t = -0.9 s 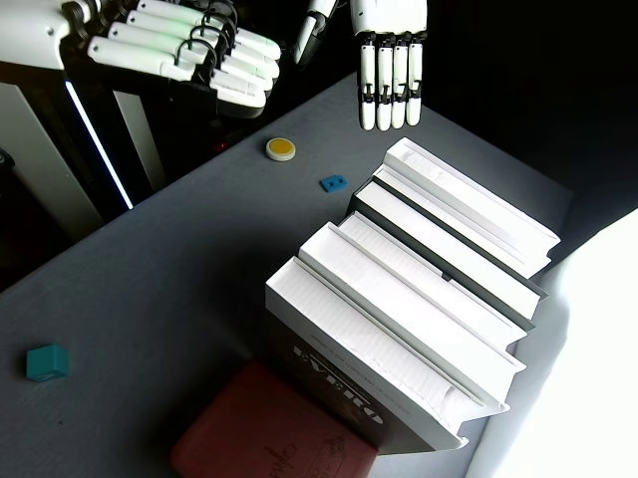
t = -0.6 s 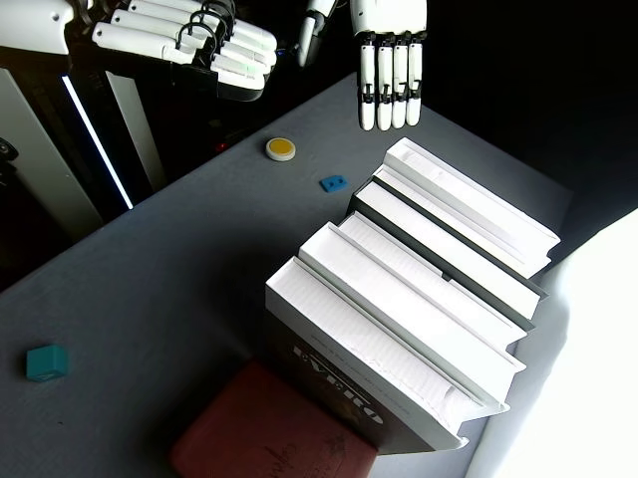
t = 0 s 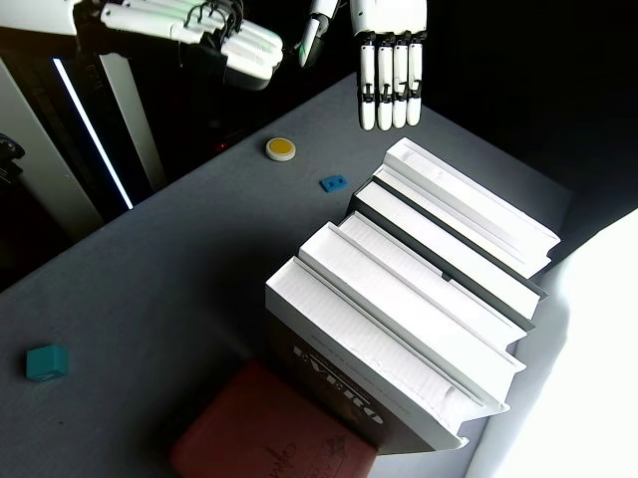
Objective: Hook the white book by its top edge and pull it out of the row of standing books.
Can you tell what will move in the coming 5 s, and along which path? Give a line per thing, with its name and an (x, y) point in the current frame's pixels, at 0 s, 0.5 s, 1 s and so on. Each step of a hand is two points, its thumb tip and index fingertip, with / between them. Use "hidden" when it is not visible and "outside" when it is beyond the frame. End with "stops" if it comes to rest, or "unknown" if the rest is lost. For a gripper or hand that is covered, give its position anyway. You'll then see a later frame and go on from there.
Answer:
white hardcover book: (393, 344) (393, 344) (393, 344) (393, 344) (393, 344) (393, 344) (393, 344) (390, 344) (384, 339) (361, 315) (329, 287)
left white robot hand: (185, 25)/(281, 43) (205, 65)/(309, 81) (204, 134)/(330, 154) (196, 142)/(325, 163) (197, 157)/(327, 180) (244, 191)/(365, 212) (254, 207)/(369, 228) (246, 208)/(359, 232) (231, 201)/(343, 230) (187, 171)/(293, 204) (152, 141)/(250, 173)

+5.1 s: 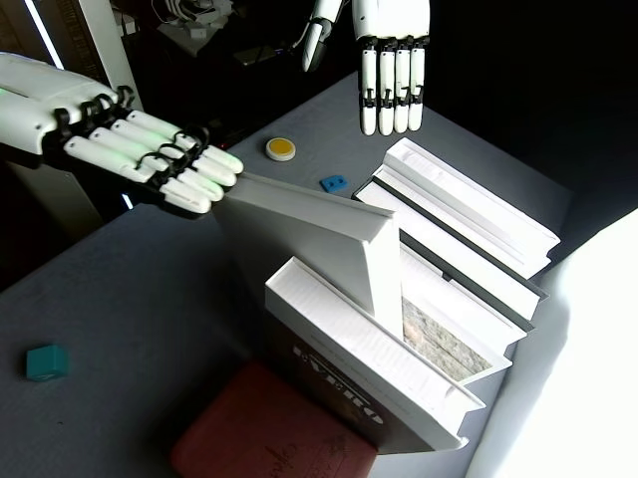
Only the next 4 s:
white hardcover book: (323, 282) (307, 283) (299, 289) (294, 295) (291, 298) (287, 302) stops
left white robot hand: (145, 134)/(241, 167) (137, 152)/(223, 194) (138, 170)/(214, 214) (136, 167)/(211, 211) (131, 131)/(212, 174) (139, 83)/(227, 114) (163, 55)/(255, 76) (169, 63)/(266, 88) (171, 66)/(269, 91)

